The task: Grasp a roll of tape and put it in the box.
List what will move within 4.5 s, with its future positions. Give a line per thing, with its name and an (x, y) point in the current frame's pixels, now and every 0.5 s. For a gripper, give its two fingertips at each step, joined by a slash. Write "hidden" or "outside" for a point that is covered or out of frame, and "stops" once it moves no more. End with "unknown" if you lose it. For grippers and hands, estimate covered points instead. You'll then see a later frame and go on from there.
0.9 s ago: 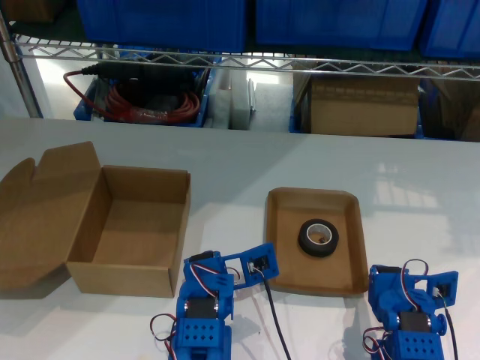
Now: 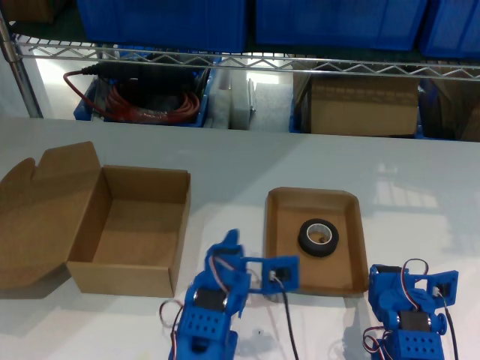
black tape roll: (318, 238) (318, 238) (318, 238) (317, 238) (279, 208) (241, 178) (188, 201) (132, 236) (128, 244) (128, 244)
left gripper: (229, 232)/(237, 230) (287, 220)/(304, 224) (294, 230)/(316, 238) (299, 234)/(312, 240) (261, 206)/(274, 210) (223, 178)/(236, 179) (183, 190)/(200, 185) (143, 211)/(164, 200) (175, 184)/(197, 180) (209, 258)/(216, 256)

